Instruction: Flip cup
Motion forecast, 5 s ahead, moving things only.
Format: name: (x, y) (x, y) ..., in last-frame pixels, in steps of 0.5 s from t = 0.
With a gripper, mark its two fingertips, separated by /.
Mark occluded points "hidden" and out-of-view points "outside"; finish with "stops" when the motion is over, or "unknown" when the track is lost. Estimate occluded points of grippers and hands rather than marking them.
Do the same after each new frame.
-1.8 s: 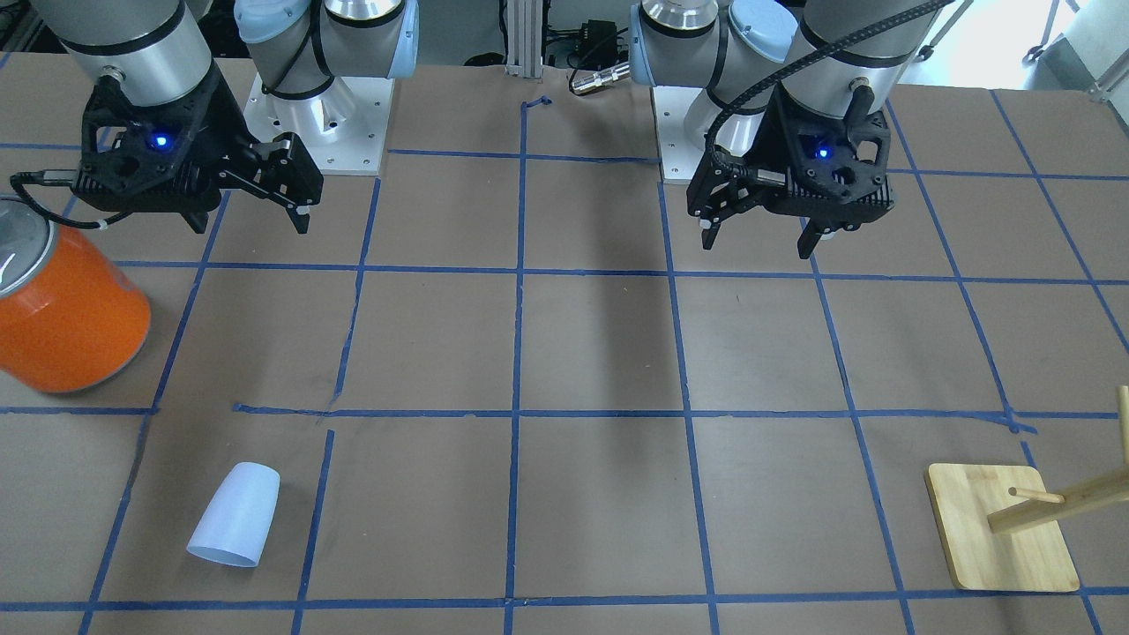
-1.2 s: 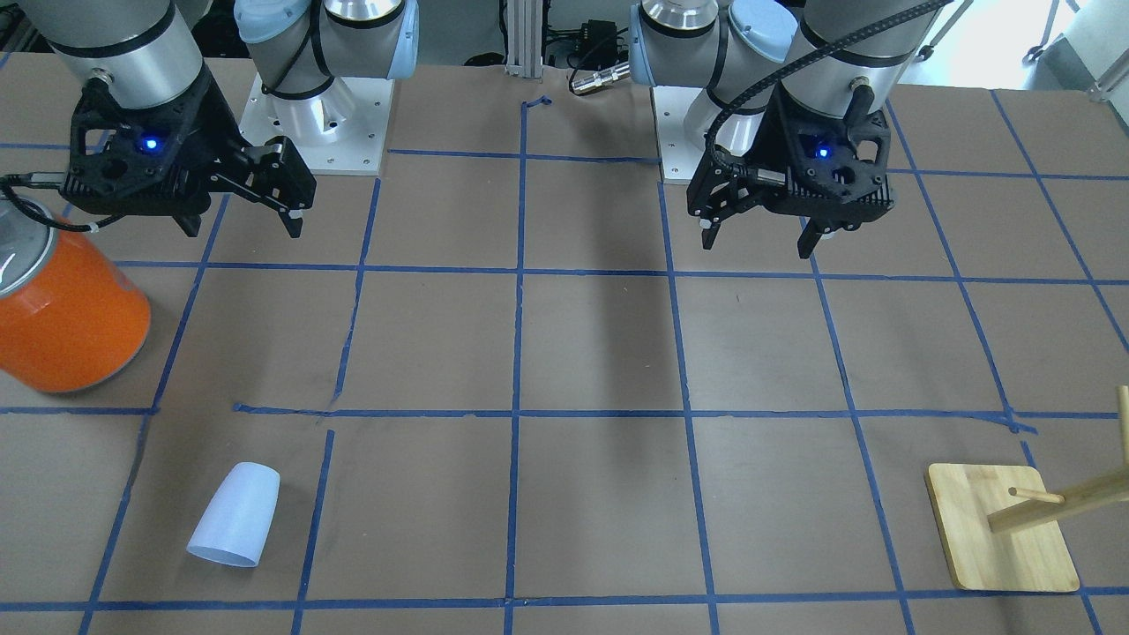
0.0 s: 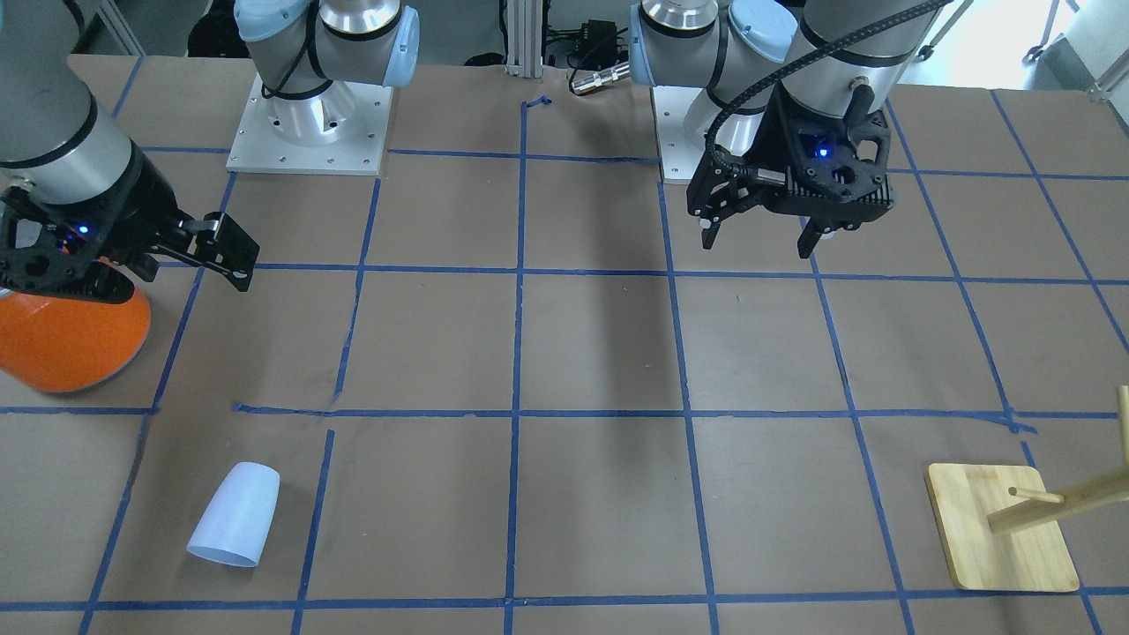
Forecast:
light blue cup: (235, 515) (235, 515) (235, 515) (235, 515) (235, 515) (234, 515) (291, 504) (368, 488) (445, 473) (502, 450) (548, 420)
robot's right gripper: (245, 284)/(158, 276) (239, 414)/(157, 402) (253, 479)/(179, 468) (258, 512)/(185, 501) (266, 517)/(196, 506) (271, 519)/(204, 508) (271, 523)/(212, 514) (342, 499)/(275, 506) (455, 461)/(401, 495) (536, 418)/(507, 462) (565, 390)/(567, 438)

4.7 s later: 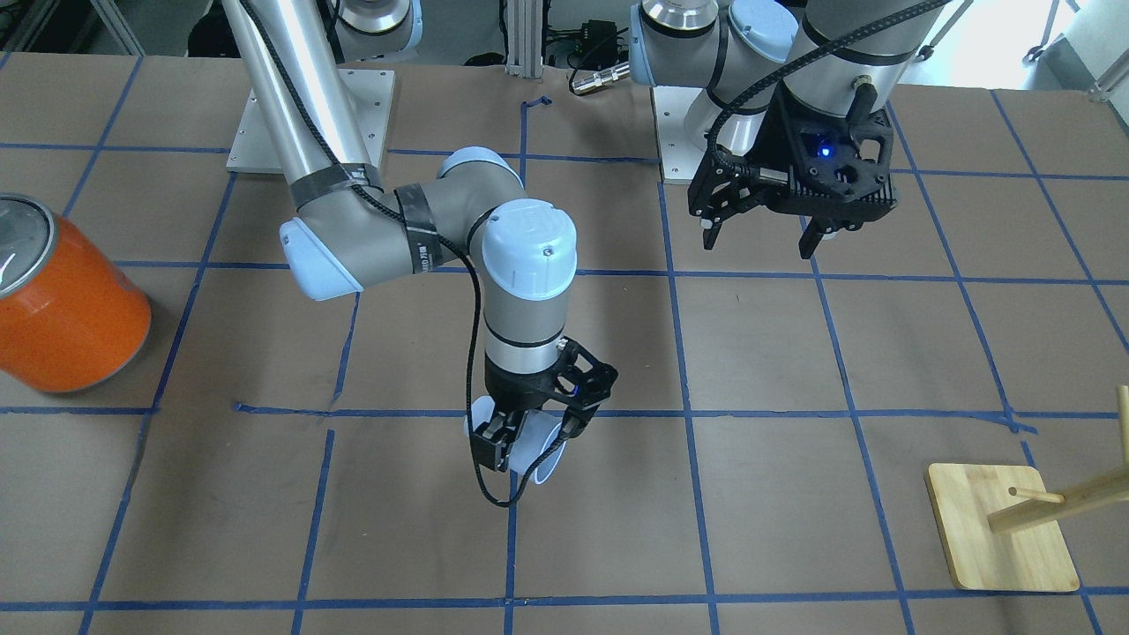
light blue cup: (520, 439) (565, 409) (576, 410) (587, 416) (588, 421) (589, 426) (589, 427) (589, 424) stops
robot's left gripper: (798, 254)/(710, 247) (798, 255)/(710, 247) (798, 255)/(710, 247) (798, 255)/(710, 247) (798, 254)/(711, 247) (798, 254)/(710, 247) (798, 254)/(711, 247) (798, 254)/(711, 247) (798, 254)/(711, 246) (797, 261)/(710, 253) (777, 288)/(692, 278)
robot's right gripper: (553, 404)/(537, 451) (565, 387)/(577, 434) (564, 392)/(582, 437) (580, 396)/(599, 440) (581, 398)/(598, 443) (580, 404)/(597, 450) (579, 403)/(596, 460) (498, 392)/(499, 460) (390, 357)/(346, 427) (367, 291)/(281, 326) (365, 249)/(274, 266)

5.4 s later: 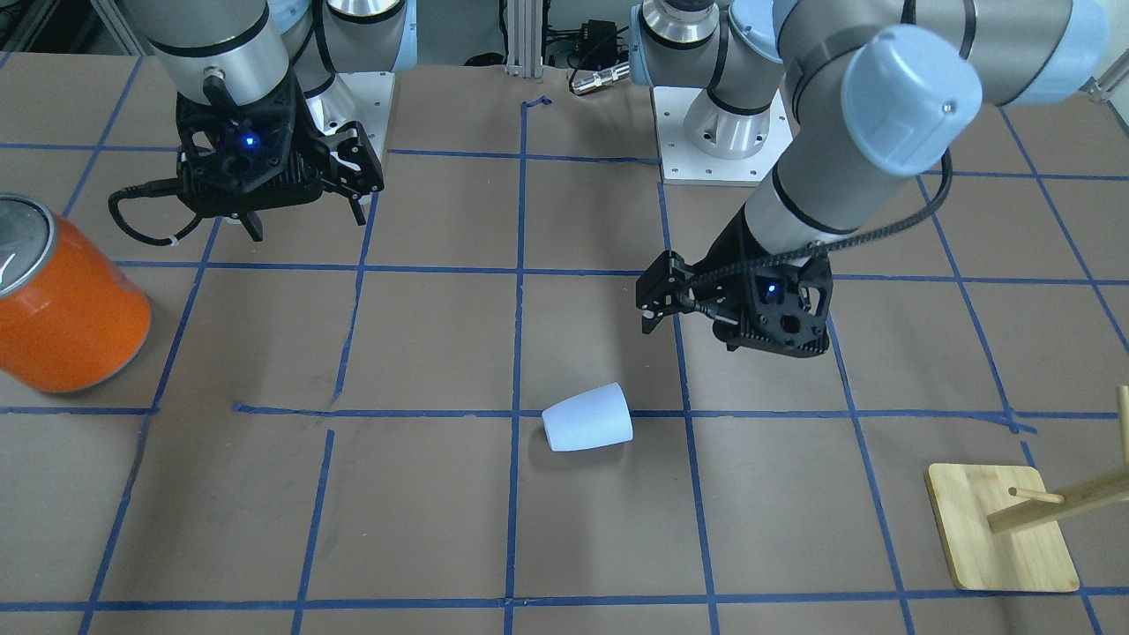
light blue cup: (587, 418) (587, 418) (587, 418) (587, 418) (584, 422) (583, 428) (652, 456) (722, 485) (768, 500) (794, 504) (806, 503)
robot's left gripper: (723, 343)/(646, 329) (653, 399)/(589, 380) (669, 429)/(614, 418) (649, 426)/(606, 423) (626, 421)/(590, 423) (594, 425)/(584, 427) (594, 427)/(592, 427) (688, 466)/(685, 465) (777, 495)/(774, 495) (794, 502)/(790, 501) (811, 493)/(772, 484)
robot's right gripper: (359, 218)/(264, 233) (350, 200)/(252, 207) (290, 221)/(192, 218) (279, 219)/(181, 214) stops

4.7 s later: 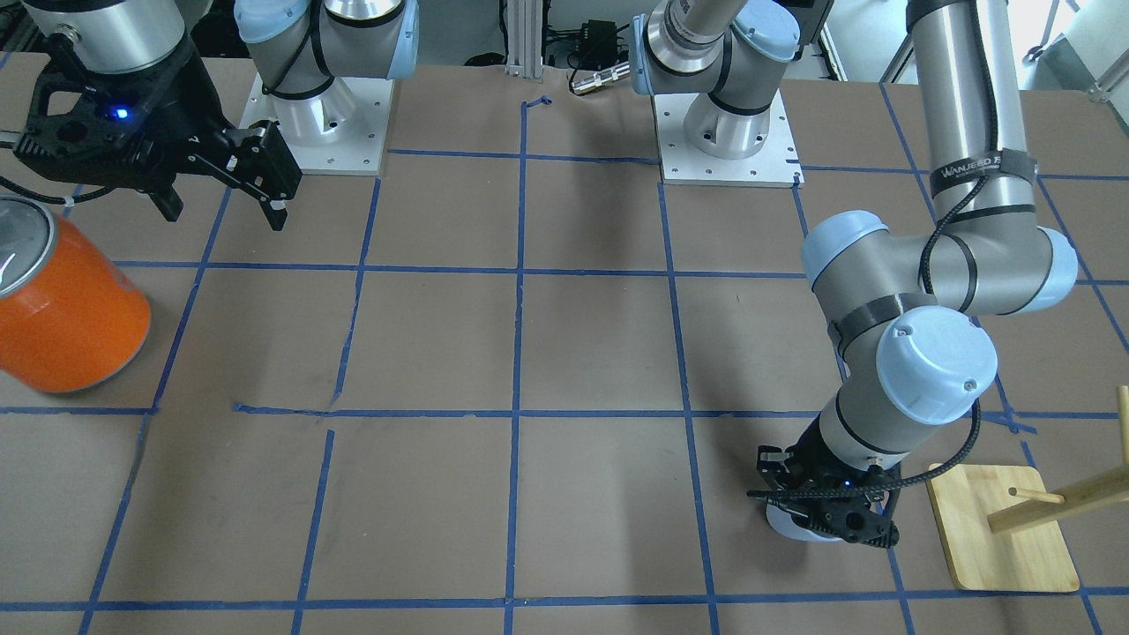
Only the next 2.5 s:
robot's left gripper: (793, 500)/(789, 499) (824, 474)/(761, 460) (829, 357)/(749, 340) (778, 247)/(694, 231) (753, 211)/(672, 199) (753, 211)/(672, 203)

